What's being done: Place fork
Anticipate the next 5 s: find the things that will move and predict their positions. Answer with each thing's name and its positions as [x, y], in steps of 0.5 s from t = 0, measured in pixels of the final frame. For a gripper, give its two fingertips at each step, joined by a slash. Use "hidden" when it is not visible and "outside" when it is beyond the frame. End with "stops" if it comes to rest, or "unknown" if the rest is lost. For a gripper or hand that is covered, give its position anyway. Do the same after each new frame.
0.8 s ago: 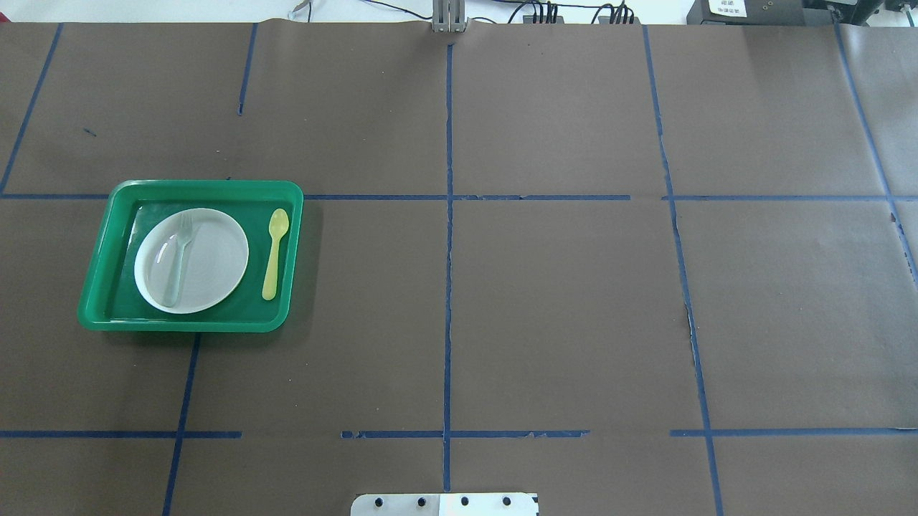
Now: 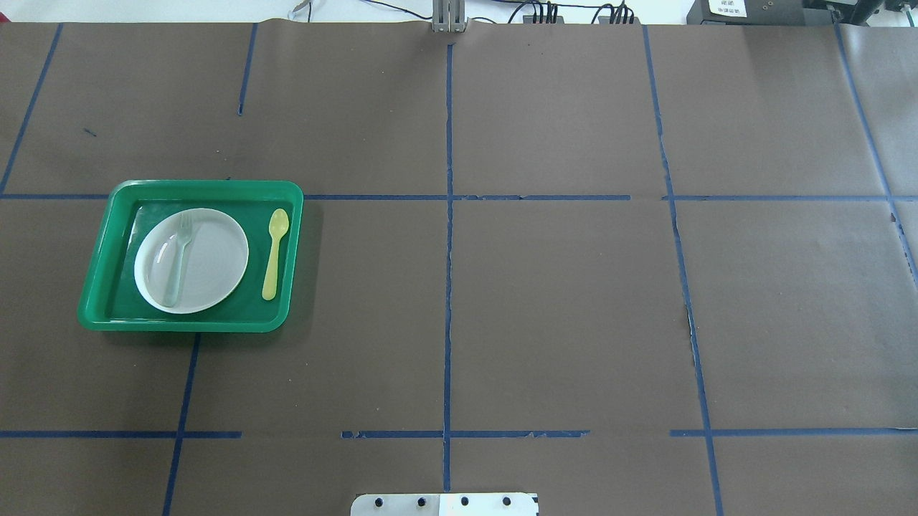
pale translucent plastic fork: [179, 259] [179, 259] [179, 259] [179, 259] [179, 259] [179, 259] [179, 259] [179, 259] [179, 259] [178, 259] [155, 242]
robot's left gripper: outside outside [18, 202]/[73, 208] [118, 220]/[171, 223] [145, 245]/[197, 249] [151, 257]/[197, 261] [160, 260]/[192, 263] [164, 262]/[190, 264] [165, 264]/[189, 266] [173, 265]/[182, 266] [172, 260]/[182, 260]

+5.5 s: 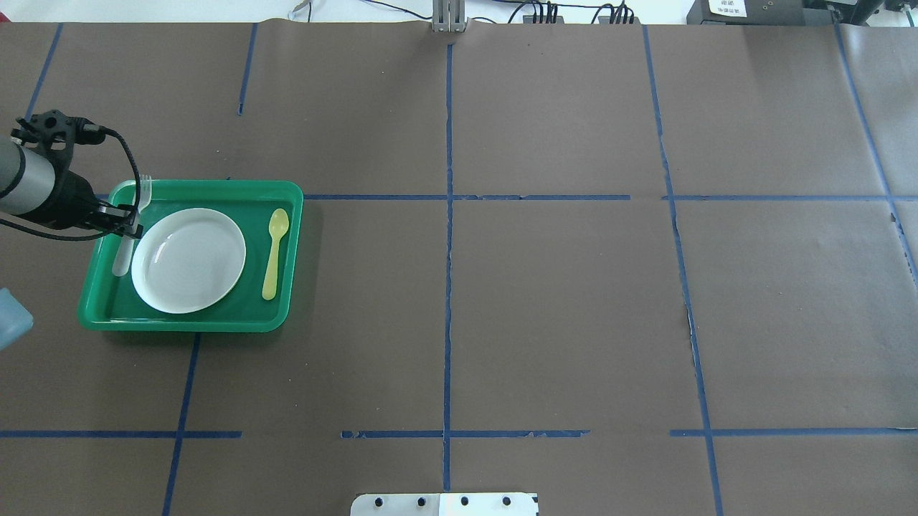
pale translucent plastic fork: [132, 225] [104, 225] [105, 228] [111, 232] [116, 236] [130, 244] stops
robot's left gripper: [127, 232]/[137, 233] [94, 231]/[104, 232] [96, 235]/[106, 235] [106, 237]/[116, 237] [113, 245]/[126, 245] [94, 244]/[135, 246] outside/[51, 220] outside outside outside outside

